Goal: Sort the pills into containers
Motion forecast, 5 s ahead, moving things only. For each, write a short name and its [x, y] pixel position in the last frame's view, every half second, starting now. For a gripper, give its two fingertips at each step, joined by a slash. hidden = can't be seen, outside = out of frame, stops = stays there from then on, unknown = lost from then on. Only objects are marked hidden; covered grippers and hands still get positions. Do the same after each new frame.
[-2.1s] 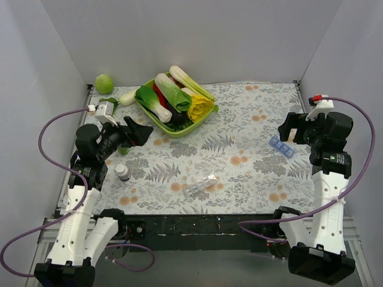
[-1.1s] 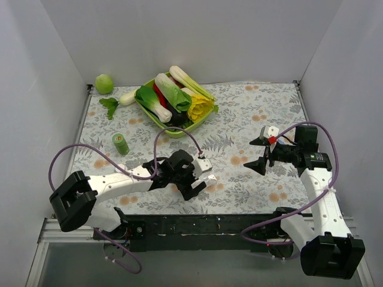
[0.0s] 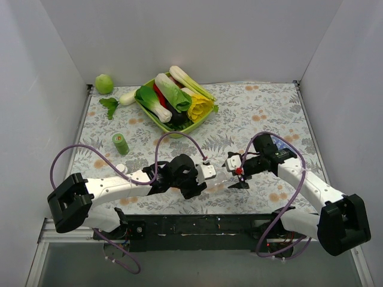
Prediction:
clear pill organizer: [211, 184] [211, 183] [210, 184] [208, 186] [207, 188] [208, 185] [210, 173] [210, 167] stops
robot's left gripper: [198, 185]/[200, 193] [198, 186]/[201, 194] [197, 186]/[200, 194] [193, 187]/[196, 195] [195, 186]/[197, 195] [197, 186]/[199, 194] [199, 165]/[204, 178] [183, 142]/[201, 156] [131, 166]/[152, 156] [108, 166]/[122, 152] [113, 171]/[124, 161]
robot's right gripper: [227, 187]/[222, 167] [224, 187]/[219, 175] [221, 185]/[218, 175] [218, 186]/[216, 177] [218, 174]/[218, 167] [219, 166]/[223, 158] [235, 159]/[242, 146] [240, 159]/[251, 143] [241, 161]/[253, 148] stops

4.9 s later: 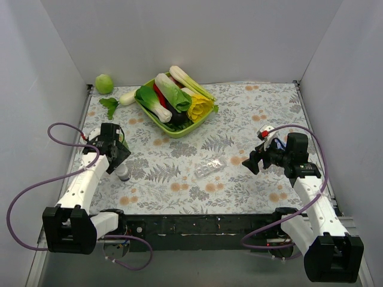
white pill bottle: [123, 173] [123, 173] [148, 163] [214, 168] [226, 167] [228, 167] [229, 170] [230, 177] [229, 178] [231, 176] [232, 177]
white bottle cap: [121, 169] [121, 169] [142, 162] [208, 164] [219, 164] [221, 164] [221, 168] [223, 175] [222, 177] [223, 173] hidden
robot's left gripper: [113, 168]/[124, 158] [116, 172]/[123, 165] [138, 163]/[145, 158] [207, 163]/[214, 163] [217, 162]/[224, 161] [220, 162]/[226, 160] [217, 164]/[226, 161] [207, 165]/[212, 187] [223, 171]/[225, 186] [222, 171]/[227, 175] [220, 182]/[234, 175]
robot's right gripper: [242, 162]/[255, 148] [243, 162]/[256, 148] [240, 171]/[248, 153] [225, 187]/[224, 165] [223, 178]/[227, 158] [223, 177]/[225, 159] [224, 177]/[225, 164] [226, 185]/[224, 171] [226, 187]/[223, 173] [226, 183]/[225, 170] [227, 182]/[228, 169]

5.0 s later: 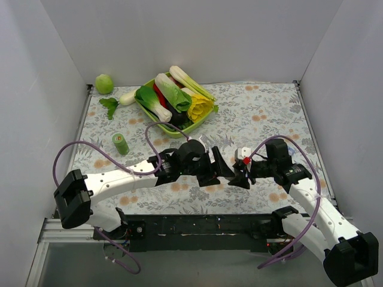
robot's left gripper: [220, 182]/[234, 174] [206, 176]/[215, 195] [221, 168]/[225, 192] [225, 176]/[227, 185] [221, 181]/[227, 181] [218, 184]/[230, 177] [208, 177]/[218, 194] [222, 167]/[226, 192] [228, 174]/[230, 181] [223, 172]/[229, 171] [221, 174]/[226, 170]

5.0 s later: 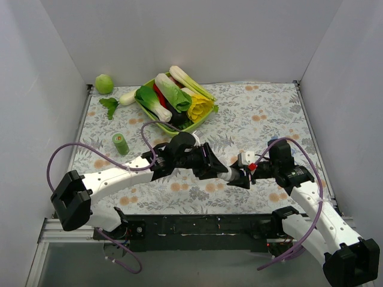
white pill bottle: [232, 175] [233, 175] [240, 162] [256, 126] [266, 98] [277, 86] [243, 138] [238, 161] [236, 159] [234, 156] [231, 156]
white bottle cap: [223, 173] [214, 185] [210, 190] stops
robot's left gripper: [221, 174]/[226, 170] [208, 173]/[220, 166] [181, 176]/[197, 180] [174, 164]/[190, 174] [170, 166]/[185, 177] [169, 166]/[184, 178] [175, 165]/[188, 181] stops
robot's right gripper: [227, 182]/[227, 169] [229, 183]/[229, 170] [233, 180]/[234, 167] [248, 134]/[256, 123] [249, 106]/[257, 92] [259, 91]/[272, 79] [236, 145]/[239, 130] [238, 169]/[237, 157] [236, 169]/[233, 158] [235, 164]/[233, 153] [234, 164]/[232, 153]

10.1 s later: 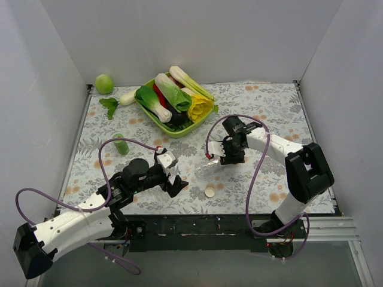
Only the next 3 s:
white pill bottle: hidden [224, 149] [221, 170] [223, 170] [216, 169] [162, 171] [160, 171]
robot's left gripper: [176, 164]/[189, 182] [176, 162]/[191, 172] [201, 167]/[210, 164] [217, 174]/[229, 172] [209, 170]/[218, 168] [156, 173]/[165, 168] [151, 163]/[172, 156]
robot's right gripper: [234, 163]/[231, 153] [224, 158]/[224, 146] [219, 180]/[217, 167] [219, 180]/[217, 167] [221, 179]/[222, 158] [235, 162]/[246, 145] [246, 143]/[263, 131]

